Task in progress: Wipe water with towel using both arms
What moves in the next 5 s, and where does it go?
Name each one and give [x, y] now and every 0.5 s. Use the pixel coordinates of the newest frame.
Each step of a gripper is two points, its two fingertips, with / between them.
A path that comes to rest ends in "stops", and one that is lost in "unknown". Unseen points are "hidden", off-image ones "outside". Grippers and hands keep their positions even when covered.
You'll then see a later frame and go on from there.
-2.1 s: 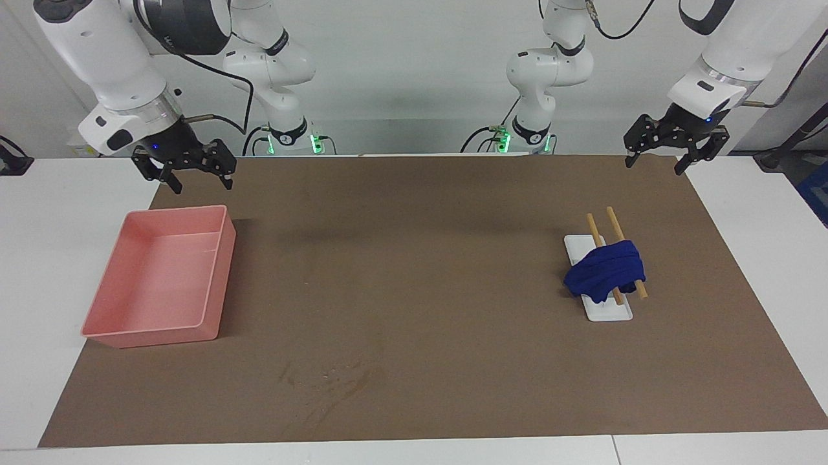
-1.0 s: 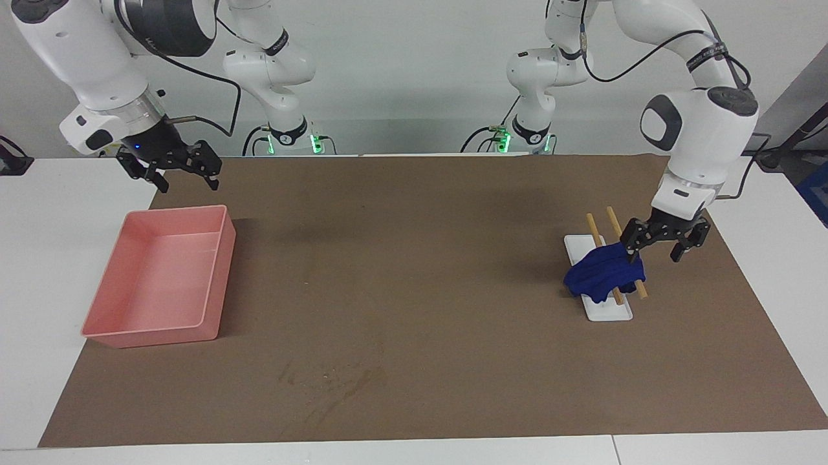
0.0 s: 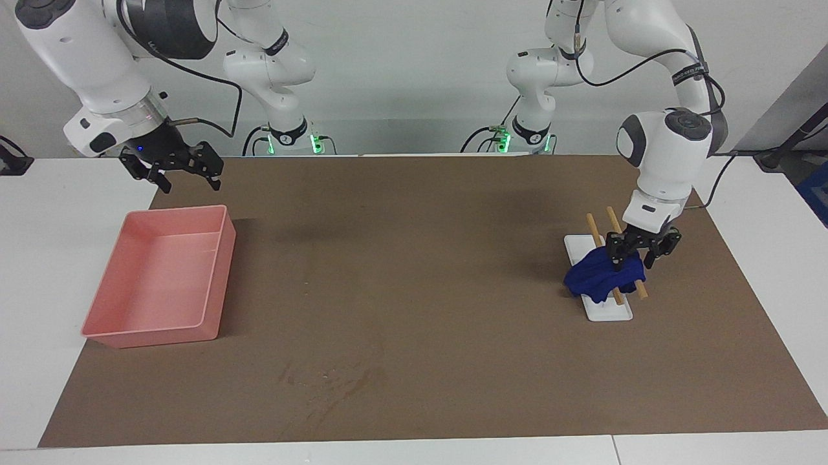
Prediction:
blue towel: [604, 273] [606, 273] [608, 273] [608, 273] [608, 273] [611, 272] [580, 262] [504, 238] [432, 215] [383, 205] [370, 199]
robot's left gripper: [618, 269]/[649, 266] [628, 270]/[645, 268] [630, 269]/[642, 268] [629, 269]/[646, 268] [630, 269]/[650, 267] [638, 268]/[642, 267] [608, 253]/[610, 251] [530, 217]/[530, 215] [443, 196]/[442, 193] [394, 184]/[393, 182] [380, 175]/[379, 173]
robot's right gripper: [171, 190]/[217, 187] [171, 190]/[217, 187] [171, 189]/[217, 187] [171, 189]/[217, 186] [173, 189]/[218, 186] [173, 189]/[218, 186] [173, 188]/[218, 186] [220, 199]/[260, 198] [314, 198]/[332, 211] [344, 194]/[337, 221] [381, 187]/[380, 215]

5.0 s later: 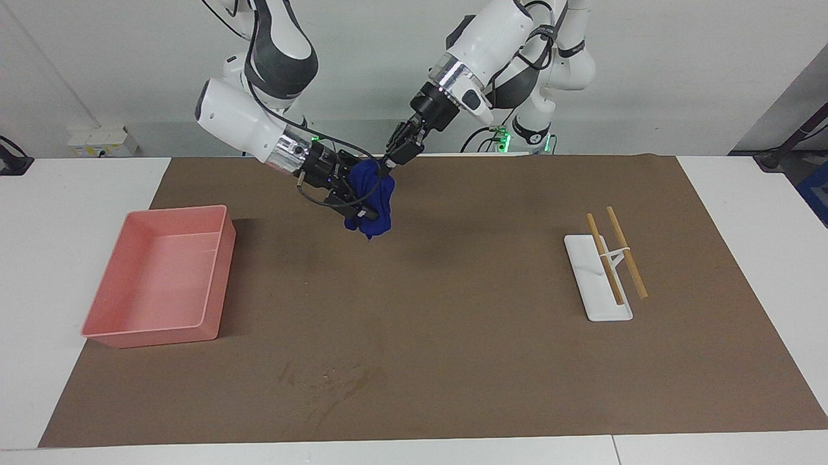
blue towel: [370, 199] [370, 200] [366, 204] [352, 219] [330, 239] [320, 253] [316, 264] [312, 273] [307, 282] [303, 291] [297, 304]
robot's left gripper: [380, 175]/[379, 173] [379, 177]/[378, 175] [386, 183]/[384, 177] [466, 207]/[472, 196] [494, 206]/[527, 199] [577, 194]/[618, 195] [606, 171]/[649, 176] [609, 157]/[654, 161] stops
robot's right gripper: [380, 187]/[378, 215] [384, 200]/[385, 210] [382, 205]/[383, 209] [356, 221]/[362, 222] [326, 232]/[334, 231] [315, 251]/[322, 249] [309, 266]/[316, 264] [303, 275]/[310, 273] [303, 275]/[310, 273] [302, 276]/[310, 274] [284, 308]/[292, 305]

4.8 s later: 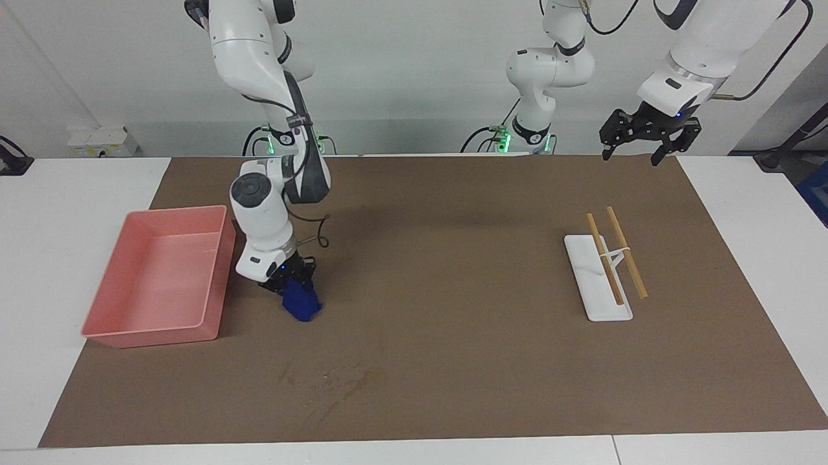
blue towel: [300, 297] [292, 314] stops
robot's right gripper: [291, 295]/[299, 292] [284, 309]/[291, 306] stops

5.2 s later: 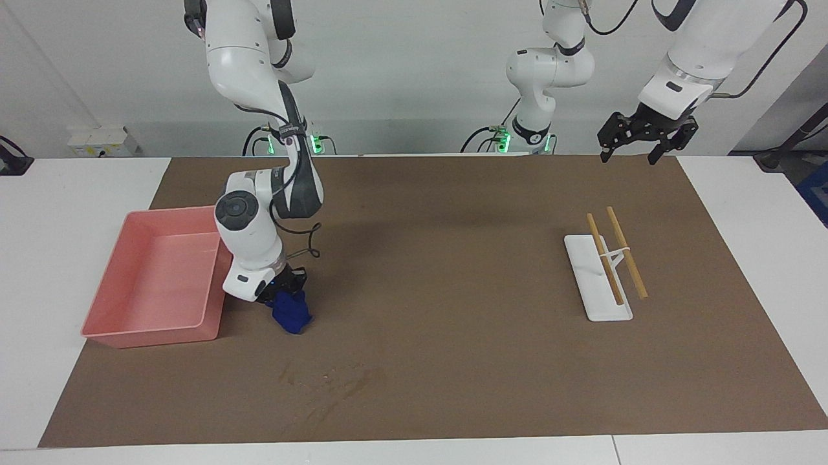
blue towel: [290, 309] [262, 264] [187, 258] [183, 279] [172, 276] [181, 280] [181, 272] stops
robot's right gripper: [282, 303]/[290, 300] [260, 260]/[269, 257] [179, 251]/[188, 247] [186, 279]/[195, 275] [163, 272]/[172, 268] [177, 279]/[185, 275] [165, 282]/[195, 268] [161, 254]/[199, 237] [175, 177]/[220, 165] [195, 159]/[242, 149] [190, 164]/[239, 155]

